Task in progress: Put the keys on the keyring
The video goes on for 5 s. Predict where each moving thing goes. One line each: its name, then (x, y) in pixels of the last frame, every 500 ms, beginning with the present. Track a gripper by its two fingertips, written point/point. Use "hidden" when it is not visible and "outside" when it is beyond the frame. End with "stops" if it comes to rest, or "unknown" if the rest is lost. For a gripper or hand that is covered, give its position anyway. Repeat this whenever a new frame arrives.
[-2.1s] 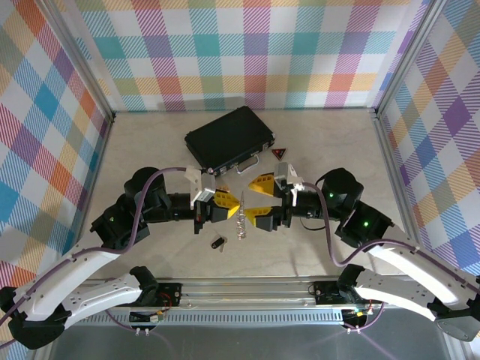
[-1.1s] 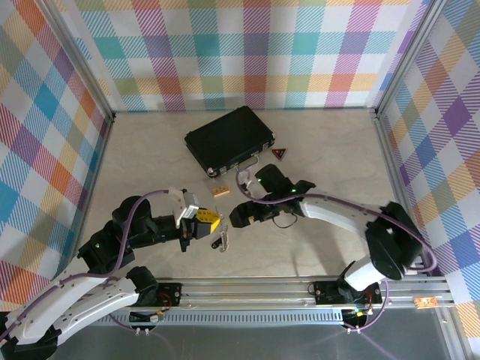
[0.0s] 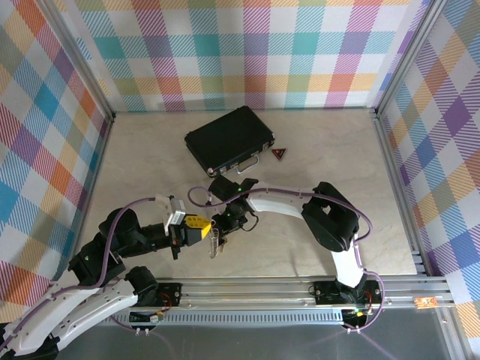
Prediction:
key with black tag: (220, 243) (220, 243) (220, 243) (226, 244) (238, 246) (249, 247) (255, 248) (259, 249) stops
robot's right gripper: (216, 237)/(224, 233) (218, 239)/(224, 236) (219, 238)/(223, 236) (222, 238)/(222, 237) (228, 237)/(228, 237) (252, 240)/(252, 240) (265, 242)/(265, 242) (264, 244)/(267, 242) (261, 243)/(271, 240) (261, 243)/(268, 242) (263, 242)/(266, 242)

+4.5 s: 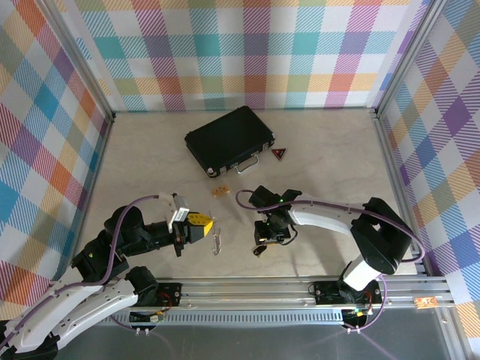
key with black tag: (259, 249) (259, 249) (259, 249) (264, 247) (269, 247) stops
robot's right gripper: (261, 243)/(268, 242) (263, 242)/(266, 242) (265, 241)/(265, 241) (270, 239)/(270, 239) (276, 240)/(276, 240) (272, 237)/(272, 237) (267, 236)/(271, 234) (263, 235)/(273, 233) (265, 237)/(274, 237) stops

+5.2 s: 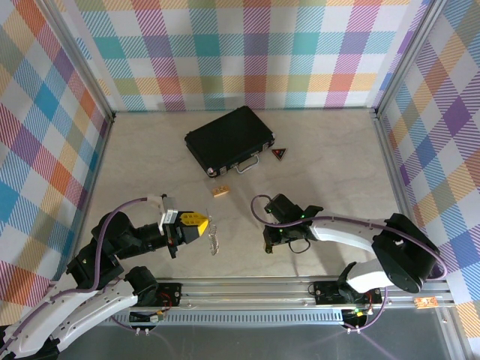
key with black tag: (269, 245) (271, 250) (273, 254) (273, 258) stops
robot's right gripper: (267, 239)/(270, 238) (269, 239)/(269, 239) (273, 240)/(273, 240) (276, 254)/(276, 254) (271, 249)/(279, 247) (275, 255)/(283, 256) (275, 252)/(280, 254) (277, 252)/(278, 252) (273, 249)/(273, 249) (279, 249)/(279, 249) (280, 250)/(280, 250)

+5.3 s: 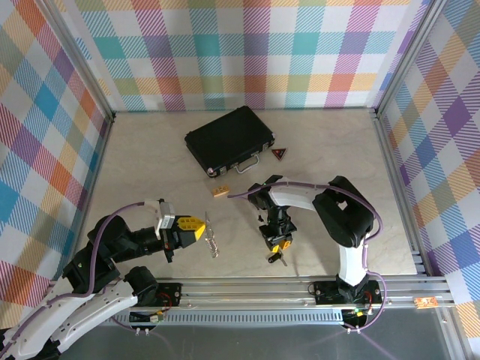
key with black tag: (277, 257) (277, 257) (277, 257) (277, 257) (277, 257) (277, 257) (277, 255) (279, 248) stops
robot's right gripper: (276, 251)/(282, 249) (274, 246)/(284, 244) (278, 251)/(285, 251) (278, 250)/(284, 250) (279, 252)/(283, 252) (280, 251)/(281, 252) (280, 251)/(280, 251) (281, 241)/(281, 241) (285, 242)/(285, 242) (282, 240)/(287, 239) (277, 231)/(286, 228)

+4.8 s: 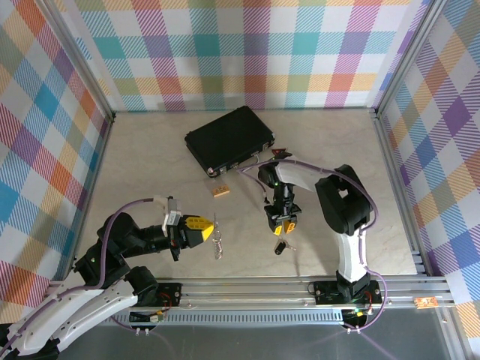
metal keyring with clips: (217, 238) (216, 238) (215, 238) (214, 239) (214, 239) (215, 239) (217, 239) (223, 235) (230, 232) (235, 229) (233, 227)
key with black tag: (283, 247) (283, 247) (283, 247) (283, 247) (282, 247) (282, 247) (280, 245) (271, 234) (262, 223) (254, 215) (250, 216)
robot's left gripper: (213, 224)/(214, 225) (213, 224)/(213, 224) (211, 224)/(211, 225) (211, 225)/(211, 226) (211, 225)/(211, 226) (211, 226)/(211, 226) (214, 225)/(214, 225) (228, 217)/(228, 218) (231, 209)/(231, 209) (230, 212)/(230, 212) (229, 213)/(229, 214)
robot's right gripper: (279, 234)/(286, 233) (277, 243)/(286, 240) (278, 241)/(286, 239) (279, 240)/(285, 239) (280, 240)/(284, 240) (282, 241)/(283, 241) (284, 237)/(284, 237) (280, 220)/(281, 220) (265, 210)/(265, 210) (254, 210)/(254, 210) (249, 213)/(249, 213)

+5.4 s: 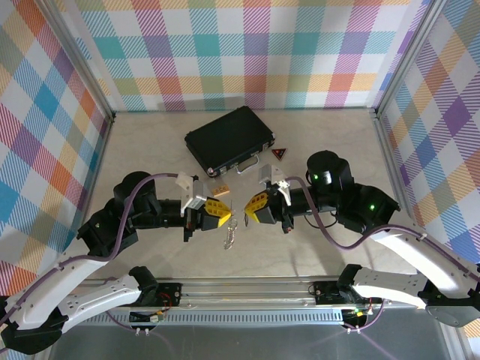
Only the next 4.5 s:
metal keyring with clips: (231, 227) (235, 222) (238, 220) (239, 220) (237, 221) (237, 222) (239, 222) (240, 224) (242, 220) (241, 216)
robot's left gripper: (230, 212)/(230, 213) (233, 206)/(233, 207) (233, 205)/(233, 205) (234, 205)/(234, 206) (234, 205)/(234, 206) (235, 205)/(235, 205) (236, 207)/(236, 207) (238, 208)/(238, 208) (240, 204)/(240, 205) (239, 198)/(239, 199)

